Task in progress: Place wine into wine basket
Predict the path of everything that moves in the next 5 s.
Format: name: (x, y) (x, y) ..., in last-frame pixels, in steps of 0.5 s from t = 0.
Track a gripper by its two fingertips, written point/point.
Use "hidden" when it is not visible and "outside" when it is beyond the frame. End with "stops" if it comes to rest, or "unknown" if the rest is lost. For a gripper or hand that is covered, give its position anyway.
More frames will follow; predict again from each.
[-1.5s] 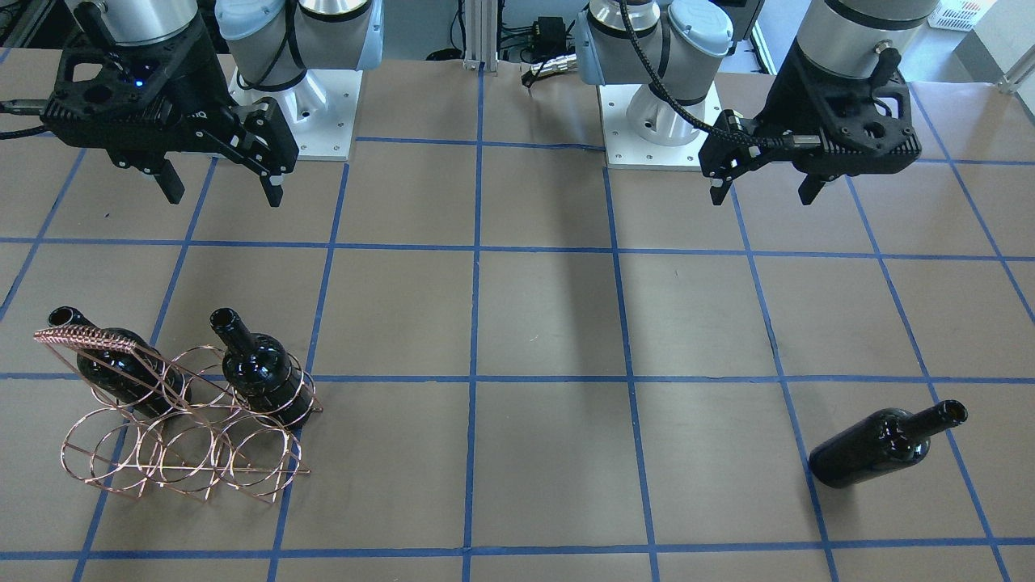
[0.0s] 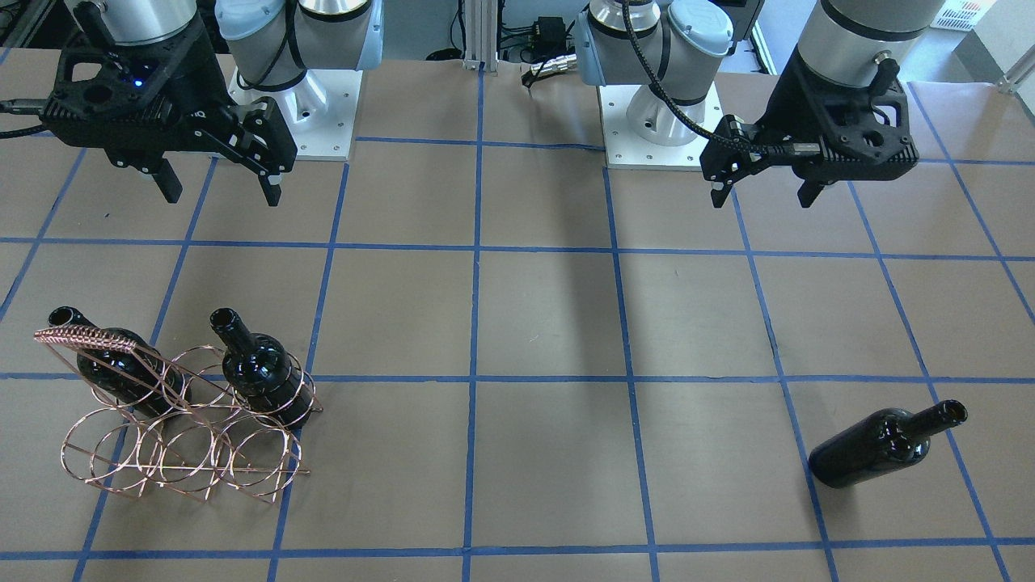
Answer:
dark wine bottle: (881, 445) (881, 445) (881, 445) (881, 445) (881, 445) (881, 445) (881, 444) (881, 441) (881, 439) (802, 404) (697, 360)
robot's left gripper: (798, 203)/(719, 203) (880, 219)/(800, 221) (957, 291)/(874, 292) (986, 366)/(907, 365) (984, 409)/(908, 406) (970, 434)/(896, 430) (949, 441)/(897, 436) (934, 439)/(900, 435) (930, 433)/(904, 430) (907, 399)/(880, 397) (775, 353)/(749, 353)

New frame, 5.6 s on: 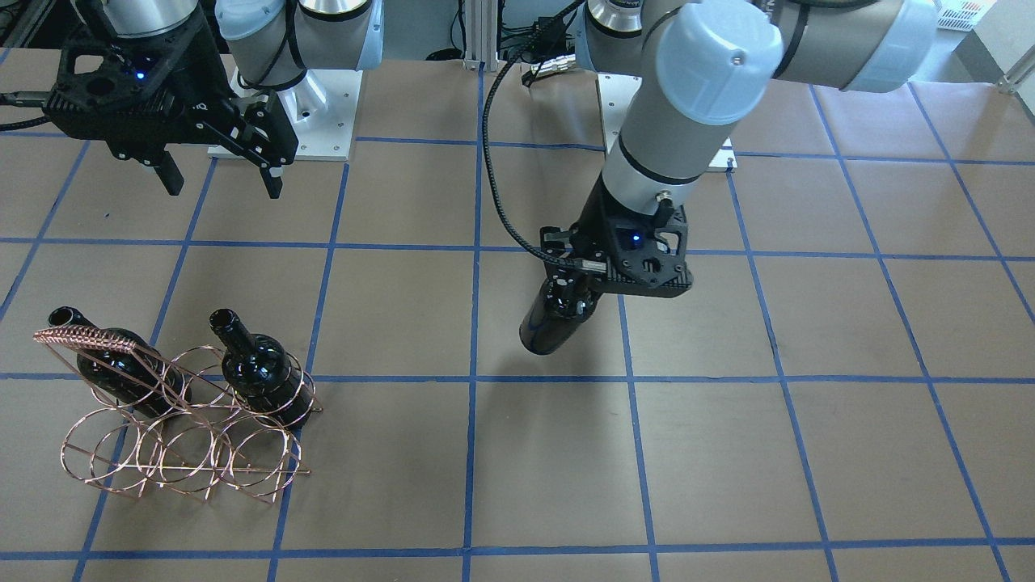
dark wine bottle: (564, 304) (544, 297) (524, 291) (508, 284) stops
robot's left gripper: (596, 296)/(570, 295) (539, 279)/(515, 276) (528, 277)/(504, 275) (530, 279)/(507, 277) (529, 277)/(506, 275) (539, 266)/(481, 261) (559, 263)/(490, 256) (674, 275)/(597, 273) (774, 253)/(694, 255) (784, 237)/(705, 239) (769, 232)/(690, 233)
robot's right gripper: (272, 195)/(179, 191) (272, 195)/(179, 191) (272, 195)/(180, 191) (272, 195)/(180, 191) (273, 195)/(181, 191) (274, 195)/(182, 191) (276, 199)/(185, 195) (290, 196)/(199, 194) (389, 183)/(303, 191) (493, 189)/(414, 190) (532, 191)/(460, 187)

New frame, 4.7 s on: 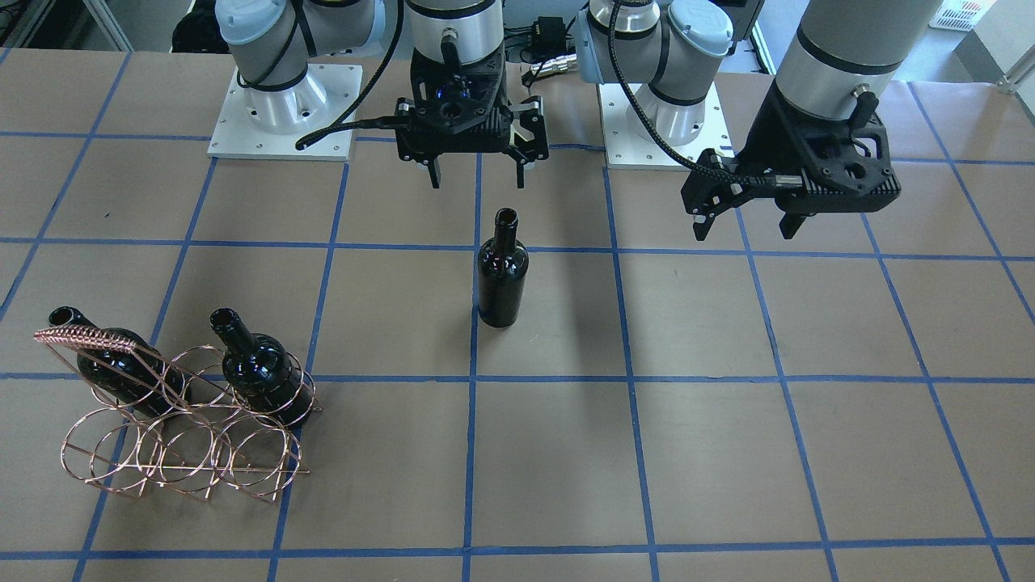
dark wine bottle: (505, 278) (505, 278) (505, 278) (505, 278) (505, 278) (484, 271) (421, 250) (350, 249) (269, 276) (188, 303) (162, 324)
robot's left gripper: (779, 234)/(700, 236) (763, 231)/(684, 232) (757, 232)/(678, 231) (755, 233)/(677, 232) (754, 232)/(676, 232) (754, 232)/(676, 231) (754, 231)/(676, 231) (755, 231)/(678, 231) (758, 231)/(680, 231) stops
robot's right gripper: (515, 187)/(438, 186) (532, 202)/(462, 197) (540, 244)/(473, 238) (532, 247)/(469, 240) (522, 246)/(475, 241) (511, 244)/(488, 242) (443, 204)/(418, 202) (243, 202)/(213, 200) (149, 206)/(116, 204) (132, 248)/(98, 247) (127, 290)/(94, 289)

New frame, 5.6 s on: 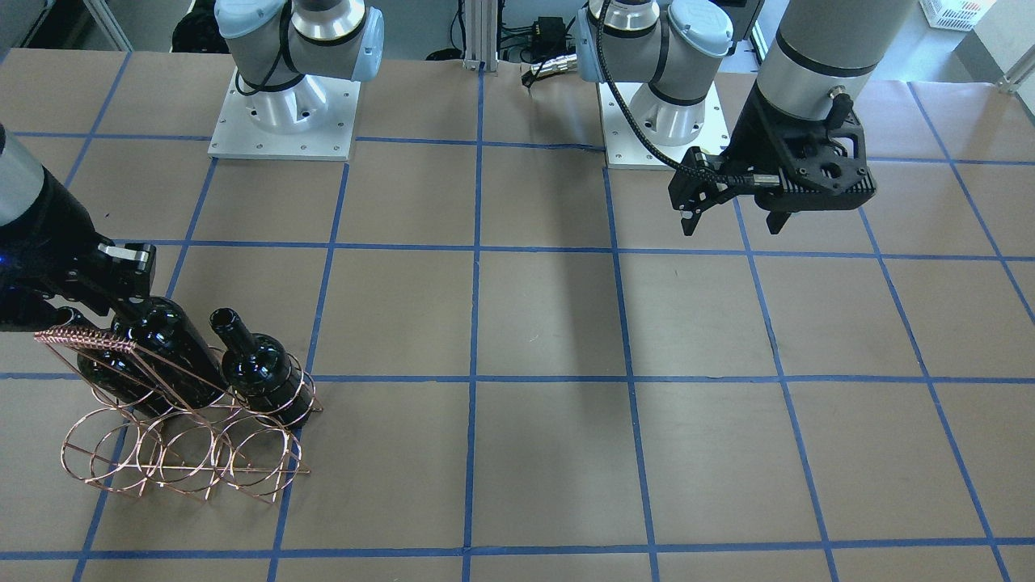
dark wine bottle: (167, 346) (176, 354) (186, 362) stops
robot's left gripper: (766, 229)/(689, 231) (766, 229)/(688, 231) (764, 232)/(686, 233) (762, 234)/(684, 235) (762, 234)/(684, 235) (761, 234)/(684, 235) (764, 229)/(685, 230) (765, 211)/(686, 212) stops
robot's right gripper: (134, 305)/(101, 305) (152, 338)/(122, 337) (159, 343)/(129, 343) (167, 330)/(109, 330) (175, 228)/(77, 227) (218, 149)/(122, 154) (297, 152)/(204, 155) (263, 164)/(168, 165) (250, 183)/(160, 180) (252, 191)/(162, 188) (253, 167)/(164, 164)

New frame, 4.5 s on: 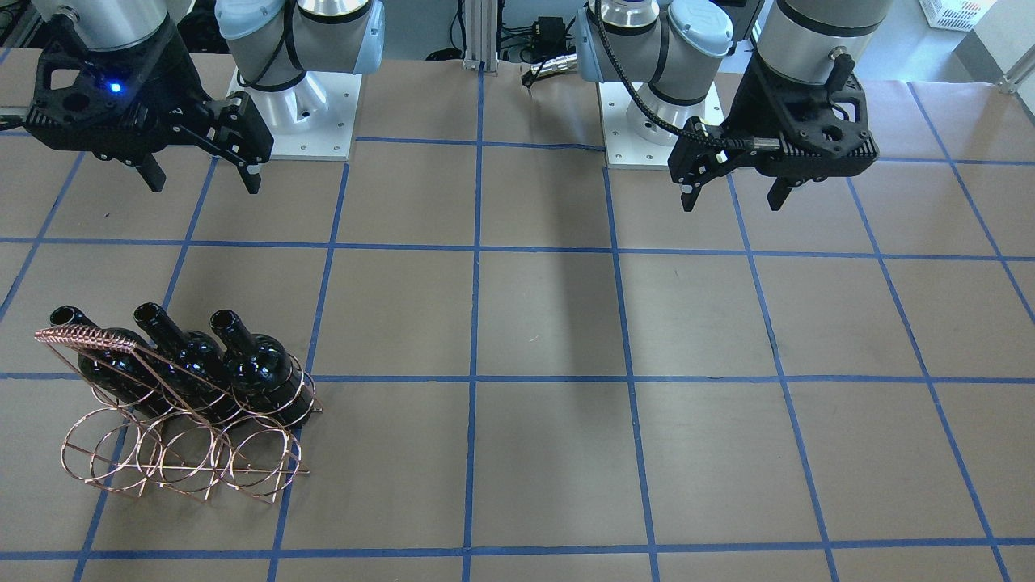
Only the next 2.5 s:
robot's right gripper: (252, 190)/(162, 186) (253, 166)/(164, 163) stops

